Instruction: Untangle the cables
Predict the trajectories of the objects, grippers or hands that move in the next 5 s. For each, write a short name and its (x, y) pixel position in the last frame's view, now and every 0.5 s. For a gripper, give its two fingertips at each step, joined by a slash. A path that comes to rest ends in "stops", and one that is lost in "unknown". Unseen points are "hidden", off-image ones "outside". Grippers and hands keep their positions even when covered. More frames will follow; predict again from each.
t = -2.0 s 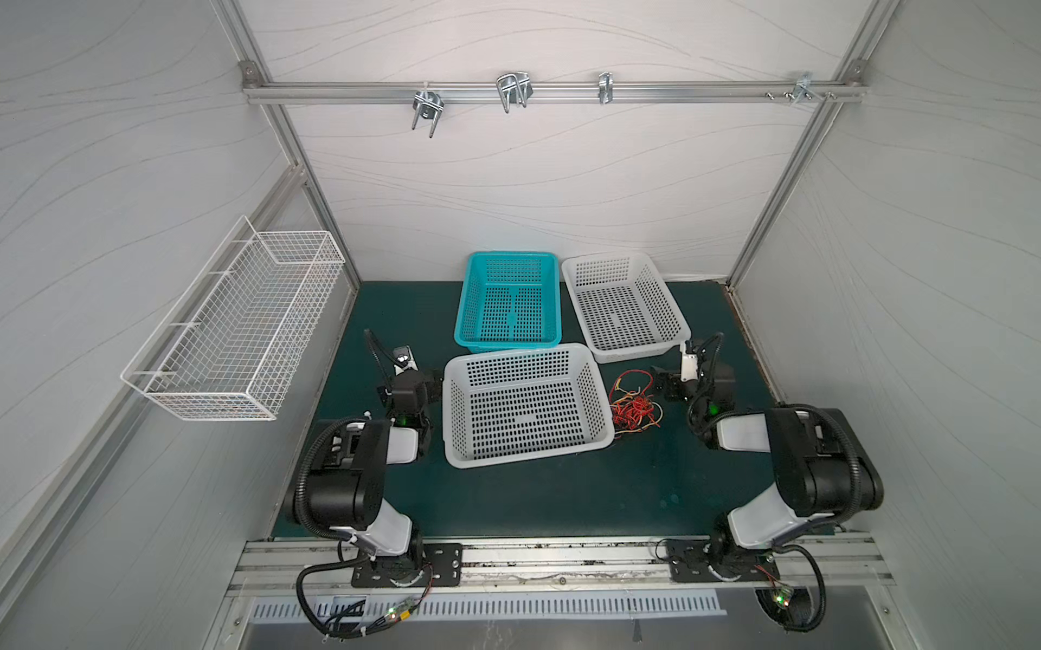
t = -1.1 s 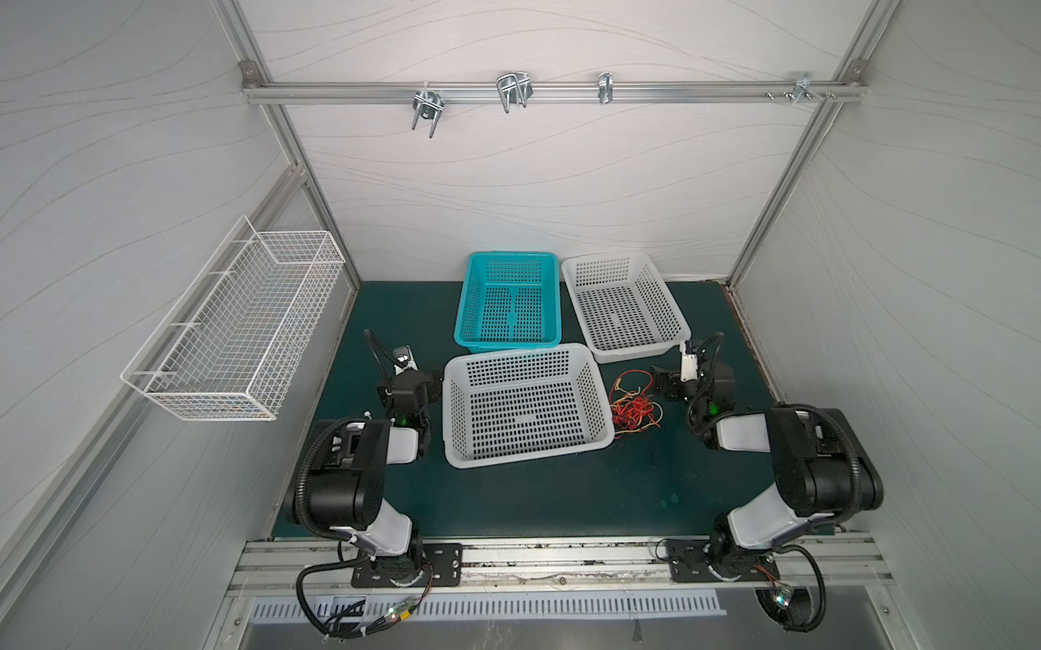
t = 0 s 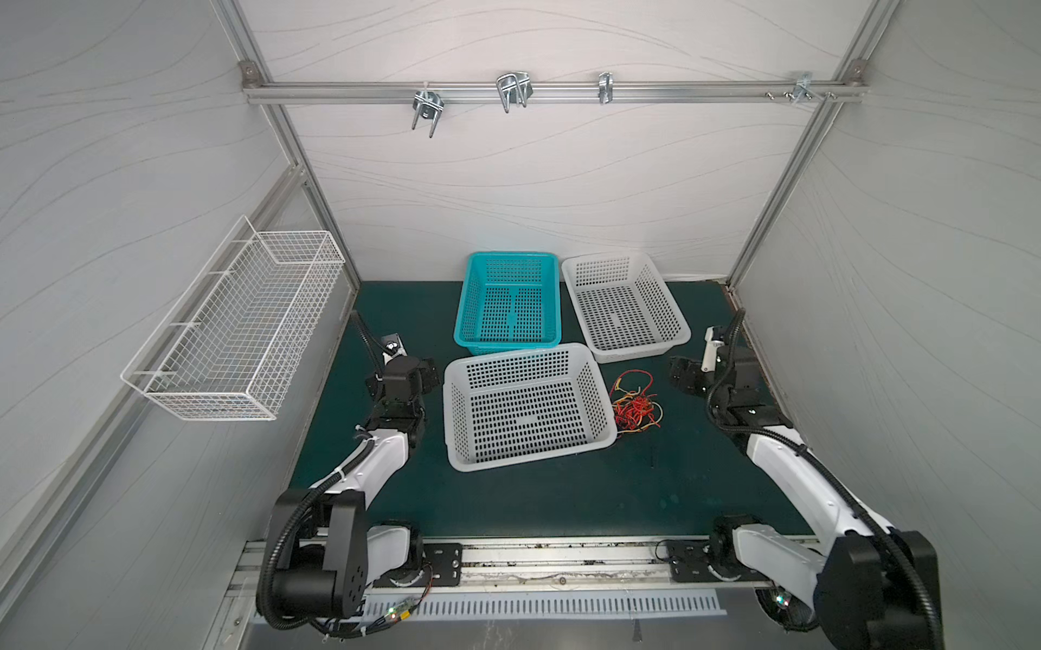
tangled cable bundle: (634, 408) (634, 408) (634, 408) (637, 409) (652, 410) (654, 414) (651, 414) (649, 413) (649, 413) (650, 418) (653, 421)
red cable: (634, 393) (634, 393) (634, 393) (637, 393) (656, 387) (657, 391) (656, 388) (656, 387) (656, 387) (658, 393) (663, 397)
left gripper: (436, 364)/(436, 382) (503, 364)/(503, 388) (563, 382)/(556, 408) (593, 380)/(581, 408) (605, 380)/(592, 408) (625, 383)/(612, 409) (638, 381)/(625, 407) (646, 375)/(633, 398) (644, 377)/(634, 396) (640, 375)/(634, 386) (635, 372)/(631, 378)
right gripper: (669, 359)/(667, 380) (654, 370)/(649, 392) (649, 379)/(646, 395) (653, 381)/(652, 390) (669, 385)/(669, 392) (672, 390)/(672, 396) (670, 388)/(670, 395) (670, 387)/(670, 393) (669, 385)/(669, 392) (675, 388)/(675, 394) (687, 391)/(687, 398)

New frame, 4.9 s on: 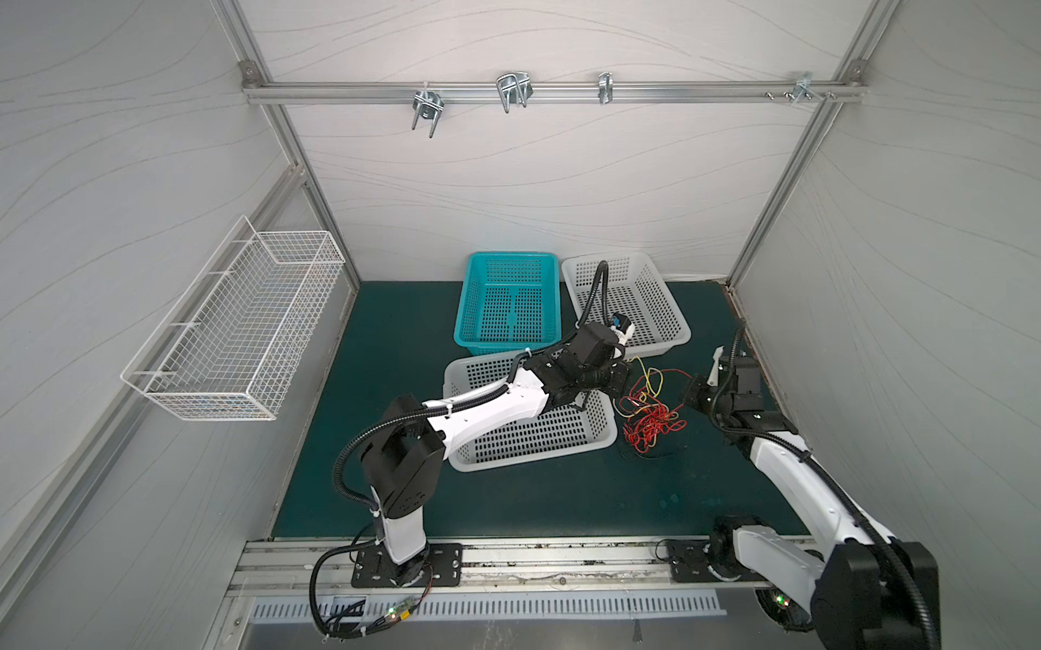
left gripper: (638, 374)/(633, 380) (629, 366)/(626, 372) (628, 367)/(625, 374) (627, 369)/(624, 376) (626, 370)/(623, 377) (622, 367)/(619, 373) (611, 360)/(608, 367) (603, 357)/(600, 364) (608, 367)/(603, 375) (622, 369)/(615, 380) (635, 372)/(627, 385)
right gripper: (685, 390)/(685, 396) (693, 395)/(693, 401) (678, 391)/(678, 399) (663, 388)/(663, 397) (649, 385)/(649, 395) (658, 388)/(658, 395) (662, 390)/(662, 396) (662, 390)/(662, 396) (656, 388)/(656, 395) stops

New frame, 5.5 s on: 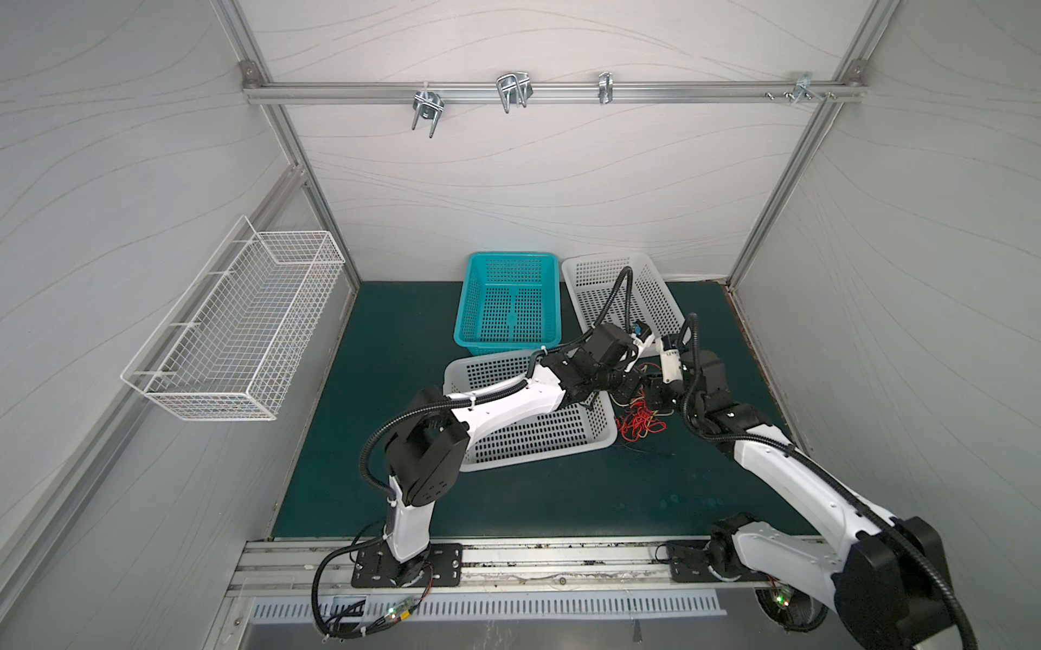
yellow cable: (636, 395) (634, 392) (632, 391) (629, 390) (633, 380) (634, 364) (611, 353) (579, 373) (547, 405) (534, 418) (535, 418)
red cable: (641, 401) (641, 398) (638, 395) (636, 392) (635, 387) (636, 381) (650, 383) (655, 382) (648, 378) (641, 373) (641, 369)
left gripper: (649, 374)/(639, 390) (646, 367)/(638, 382) (642, 370)/(636, 380) (639, 372)/(634, 379) (644, 360)/(639, 366) (634, 347)/(631, 354) (605, 327)/(602, 332) (589, 339)/(586, 344) (575, 378)/(571, 382) (573, 393)/(560, 401) (587, 385)/(573, 399)
right gripper: (646, 390)/(646, 398) (646, 393)/(646, 403) (643, 399)/(643, 410) (643, 405)/(643, 418) (640, 408)/(640, 417) (646, 409)/(646, 416) (658, 413)/(658, 419) (663, 412)/(663, 419) (659, 407)/(659, 414) (656, 402)/(656, 409) (658, 391)/(658, 397)

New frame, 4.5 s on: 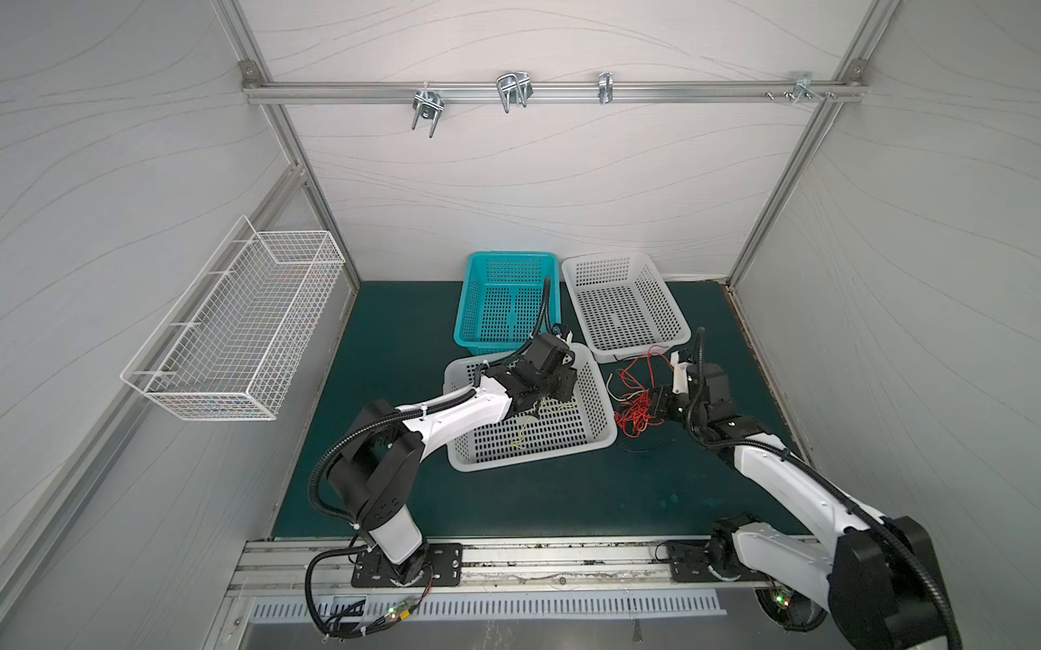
red cable: (641, 374) (641, 370) (642, 367) (642, 365) (641, 363) (639, 362) (639, 361) (639, 358) stops
left gripper: (573, 393)/(560, 401) (586, 385)/(571, 399) (610, 376)/(596, 393) (634, 366)/(621, 387) (649, 361)/(636, 381) (653, 361)/(642, 377) (641, 363)/(632, 376) (626, 364)/(620, 374) (625, 362)/(619, 370) (627, 355)/(622, 362) (628, 347)/(623, 353)
right gripper: (656, 403)/(656, 409) (658, 391)/(658, 398) (656, 385)/(656, 391) (654, 379)/(654, 385) (651, 377)/(651, 383) (649, 377)/(649, 383) (648, 378)/(648, 385) (648, 379)/(648, 386) (651, 379)/(651, 390) (662, 380)/(662, 394) (662, 380)/(660, 398)

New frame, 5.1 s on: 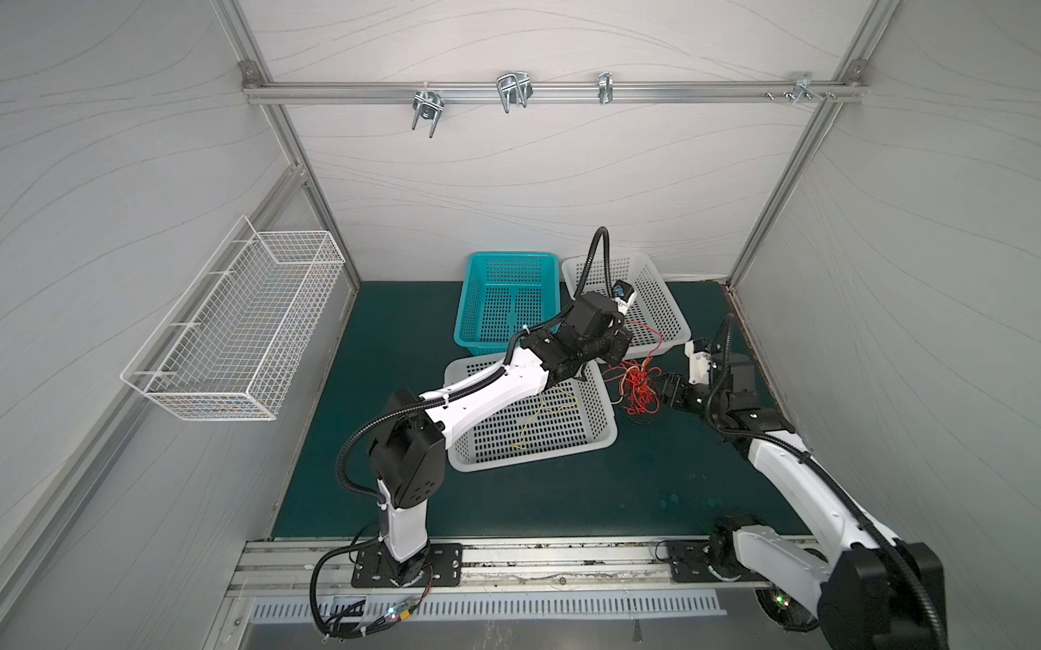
tangled cable bundle: (641, 390) (639, 395) (636, 395) (635, 395) (639, 395) (661, 395) (663, 390) (649, 385) (644, 400) (629, 403) (631, 396)
red cable: (643, 349) (646, 354) (644, 354) (644, 355) (645, 356) (651, 360) (643, 361) (623, 359) (625, 357) (621, 349) (626, 346)
left gripper: (628, 344)/(623, 351) (633, 348)/(628, 354) (633, 348)/(628, 354) (633, 348)/(628, 354) (633, 348)/(628, 355) (633, 351)/(628, 358) (615, 358)/(610, 365) (587, 361)/(582, 367) (599, 348)/(594, 354) (608, 336)/(603, 343) (615, 333)/(610, 339)
right gripper: (660, 380)/(659, 400) (659, 374)/(657, 393) (647, 374)/(646, 392) (651, 380)/(650, 393) (658, 385)/(657, 394) (676, 385)/(675, 392) (679, 378)/(678, 386) (665, 367)/(664, 379) (665, 377)/(662, 393) (662, 385)/(660, 406) (646, 399)/(645, 419)

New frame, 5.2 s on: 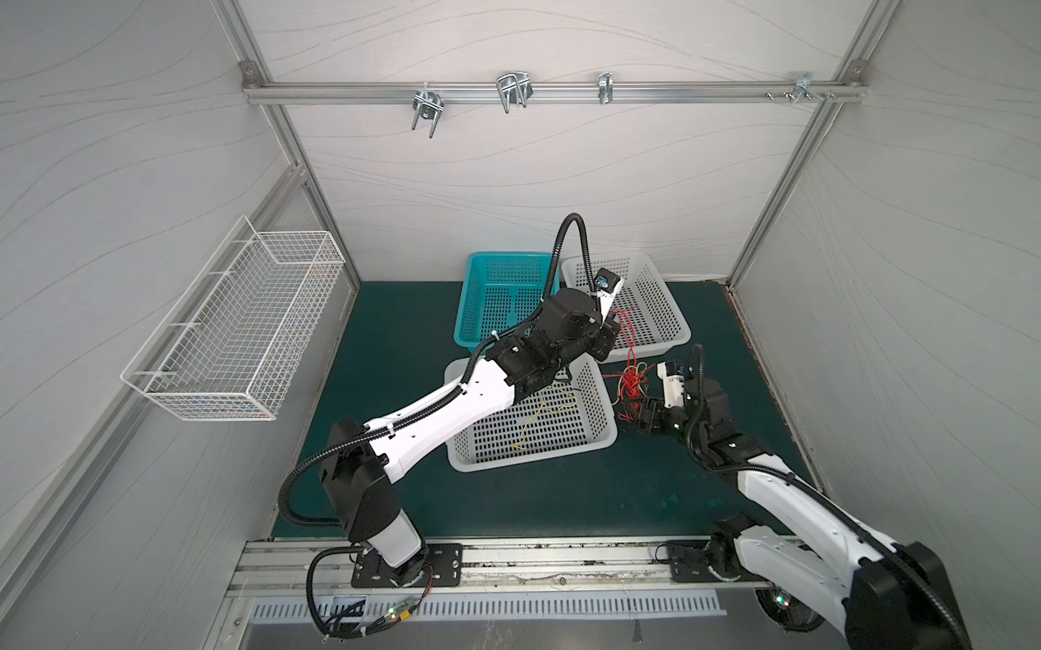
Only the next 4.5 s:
tangled cable bundle: (631, 393) (626, 387) (657, 379) (683, 376) (680, 392) (652, 394) (643, 396) stops
red cable: (628, 344) (628, 343) (616, 321) (592, 305) (535, 312) stops
left gripper: (618, 331)/(613, 338) (621, 333)/(616, 340) (600, 330)/(595, 336) (572, 326)/(567, 332) (530, 322)/(525, 329) (536, 319)/(532, 326) (535, 297)/(530, 304) (532, 284)/(527, 291) (537, 299)/(528, 304) (547, 300)/(530, 307)
right gripper: (639, 405)/(639, 424) (638, 393)/(638, 406) (661, 391)/(661, 402) (682, 392)/(682, 400) (687, 400)/(685, 408) (667, 400)/(667, 408) (660, 400)/(659, 408) (662, 393)/(660, 406) (658, 384)/(656, 399) (660, 381)/(658, 398)

